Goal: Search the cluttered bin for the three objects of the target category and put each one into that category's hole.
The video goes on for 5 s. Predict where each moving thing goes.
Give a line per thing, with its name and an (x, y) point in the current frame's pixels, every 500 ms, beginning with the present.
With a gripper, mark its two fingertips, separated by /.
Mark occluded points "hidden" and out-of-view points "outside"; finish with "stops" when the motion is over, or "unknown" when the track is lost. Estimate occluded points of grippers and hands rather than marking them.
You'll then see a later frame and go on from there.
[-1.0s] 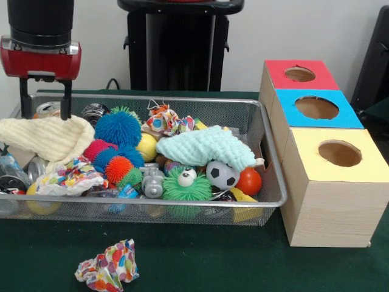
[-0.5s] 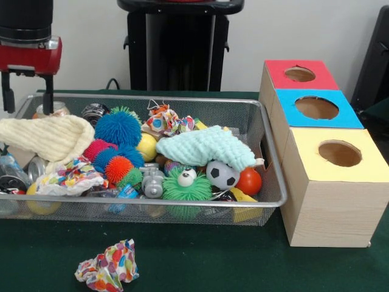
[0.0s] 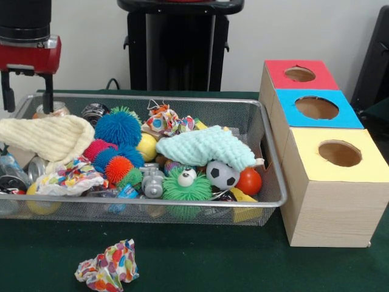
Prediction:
gripper: (37, 112)/(9, 112) (60, 119)/(30, 119) (79, 121)/(49, 122) (93, 140)/(61, 141) (112, 166)/(82, 169) (125, 181)/(95, 185) (129, 189)/(101, 194) (132, 196)/(105, 201) (129, 198)/(102, 203) (127, 201)/(100, 205) (124, 200)/(97, 204)

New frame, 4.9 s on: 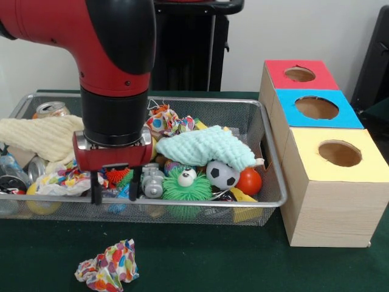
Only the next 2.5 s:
gripper: (125, 201)/(98, 205) (115, 189)/(86, 193) (114, 178)/(85, 180) (115, 169)/(87, 171) (117, 164)/(89, 166) (116, 172)/(89, 173)

